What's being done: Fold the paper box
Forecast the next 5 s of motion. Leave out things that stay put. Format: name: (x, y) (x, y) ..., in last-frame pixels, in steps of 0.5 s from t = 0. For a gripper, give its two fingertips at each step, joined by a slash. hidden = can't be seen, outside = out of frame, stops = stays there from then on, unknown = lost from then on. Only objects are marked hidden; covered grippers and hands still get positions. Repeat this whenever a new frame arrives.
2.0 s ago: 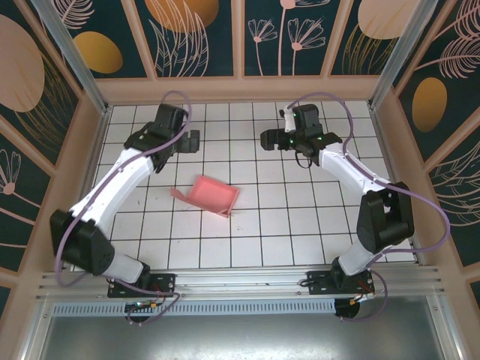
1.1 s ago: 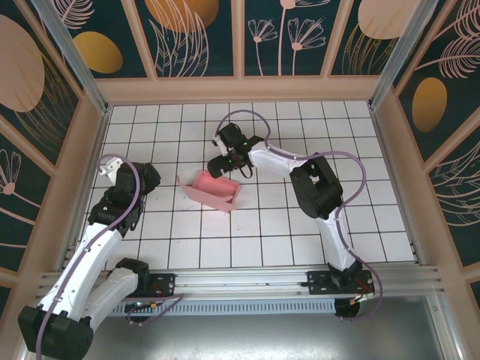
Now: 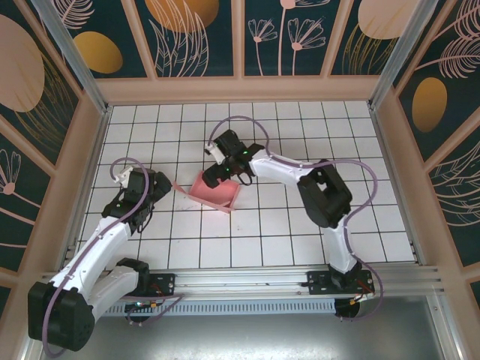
pink paper box: (211, 192) (224, 176) (234, 164) (234, 159) (230, 155) (228, 152) (228, 152) (228, 152) (227, 152) (232, 158) (237, 164)
robot's left gripper: (138, 197)/(160, 180) (141, 194)/(164, 179) (151, 192)/(173, 178) (151, 190)/(173, 175) (152, 190)/(173, 176) (171, 189)/(187, 176) (184, 131)/(202, 130) (193, 143)/(207, 149) (198, 147)/(198, 147) (210, 153)/(210, 153) (212, 159)/(212, 159)
robot's right gripper: (209, 178)/(227, 164) (234, 167)/(254, 160) (265, 165)/(286, 163) (273, 181)/(279, 181) (234, 187)/(241, 186) (262, 162)/(273, 161) (267, 136)/(283, 135) (270, 142)/(285, 140) (270, 144)/(286, 142) (267, 144)/(283, 138) (266, 150)/(274, 143)

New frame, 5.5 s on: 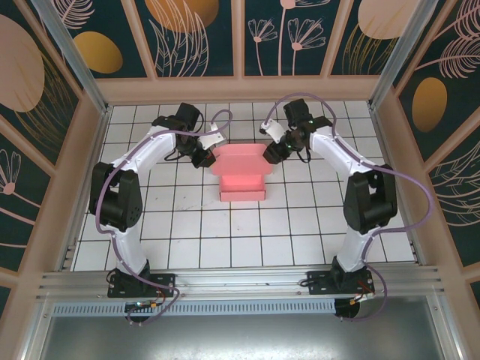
pink paper box: (241, 170) (241, 170) (241, 171) (241, 171) (244, 163) (245, 155) (246, 145) (247, 143) (247, 148) (246, 152) (246, 156)
robot's left gripper: (213, 163)/(213, 163) (214, 163)/(214, 163) (213, 163)/(213, 163) (213, 164)/(213, 164) (218, 152)/(218, 152) (221, 144)/(221, 144) (226, 136)/(226, 136) (226, 135)/(226, 135) (225, 143)/(225, 143) (225, 144)/(225, 144) (226, 153)/(226, 153)
robot's right gripper: (266, 157)/(272, 150) (268, 160)/(271, 156) (266, 161)/(268, 158) (266, 162)/(266, 162) (268, 154)/(268, 154) (268, 145)/(268, 145) (269, 136)/(269, 136) (269, 130)/(270, 130) (268, 139)/(268, 139) (268, 144)/(268, 144) (269, 153)/(269, 153)

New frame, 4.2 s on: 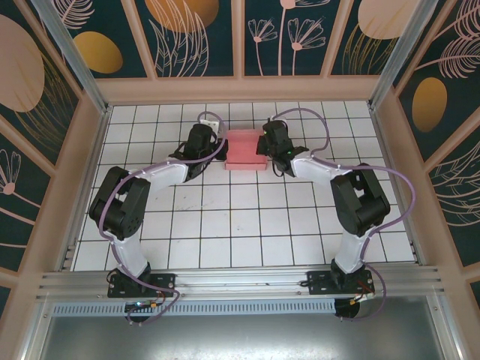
pink paper box: (246, 149) (246, 153) (247, 159) (245, 159) (244, 161) (242, 163) (240, 164) (239, 165) (239, 164) (239, 168) (239, 169)
robot's left gripper: (224, 142)/(224, 142) (225, 147)/(225, 147) (226, 154)/(226, 154) (223, 153)/(223, 153) (221, 156)/(221, 156) (215, 162)/(222, 163) (204, 167)/(225, 172) (213, 135)/(229, 133) (219, 157)/(227, 157) (217, 167)/(225, 166) (210, 160)/(223, 158)
robot's right gripper: (268, 140)/(268, 140) (269, 147)/(269, 147) (269, 154)/(271, 155) (266, 155)/(285, 154) (270, 130)/(289, 134) (258, 150)/(275, 154) (258, 155)/(275, 158) (257, 162)/(273, 164) (254, 162)/(268, 167) (257, 170)/(266, 173) (258, 168)/(268, 171)

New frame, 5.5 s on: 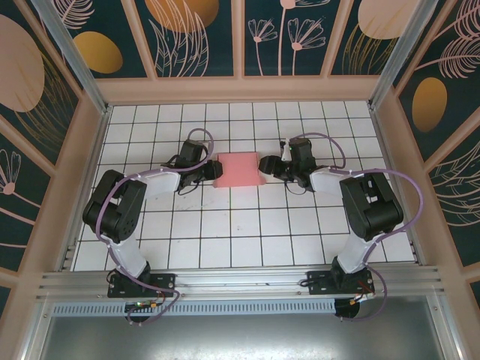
pink paper box: (239, 169) (235, 171) (234, 171) (233, 170) (232, 170) (232, 170) (231, 168) (231, 167) (248, 155) (262, 147) (260, 153)
robot's left gripper: (213, 170)/(220, 169) (212, 170)/(216, 170) (211, 172)/(214, 170) (211, 172)/(213, 171) (210, 171)/(212, 170) (209, 171)/(212, 170) (208, 171)/(210, 170) (201, 172)/(209, 168) (197, 152)/(218, 163) (203, 151)/(224, 170) (220, 156)/(230, 172)
robot's right gripper: (260, 165)/(270, 169) (259, 163)/(268, 167) (254, 161)/(263, 166) (250, 164)/(258, 171) (247, 166)/(254, 172) (251, 164)/(259, 173) (245, 167)/(250, 173) (246, 166)/(250, 171) (264, 155)/(267, 161) (279, 148)/(282, 154) (279, 154)/(281, 160)

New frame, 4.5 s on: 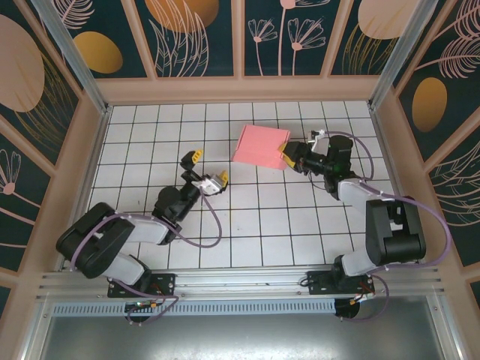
pink paper box: (262, 147) (260, 153) (256, 158) (254, 160) (253, 160) (253, 161) (252, 173) (251, 184) (251, 190) (250, 194) (250, 196)
robot's left gripper: (203, 151)/(224, 170) (221, 156)/(230, 172) (228, 156)/(235, 168) (230, 158)/(234, 166) (230, 159)/(233, 165) (231, 158)/(234, 165) (237, 167)/(240, 177) (229, 185)/(231, 196) (229, 194)/(230, 204) stops
robot's right gripper: (279, 148)/(282, 154) (279, 154)/(281, 160) (273, 158)/(275, 165) (272, 161)/(273, 167) (271, 160)/(273, 167) (276, 155)/(282, 164) (290, 156)/(303, 156) (281, 175)/(295, 169) (272, 180)/(278, 176) (274, 181)/(276, 179) (272, 184)/(275, 182)

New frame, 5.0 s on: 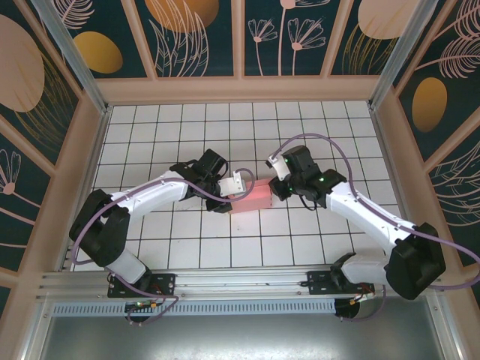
robot's left gripper: (228, 196)/(230, 206) (228, 196)/(231, 205) (228, 196)/(231, 205) (228, 187)/(235, 202) (218, 168)/(237, 187) (216, 178)/(231, 185) (225, 190)/(229, 191) (220, 189)/(232, 192) (224, 195)/(233, 197) (221, 199)/(224, 200) (224, 196)/(227, 196)

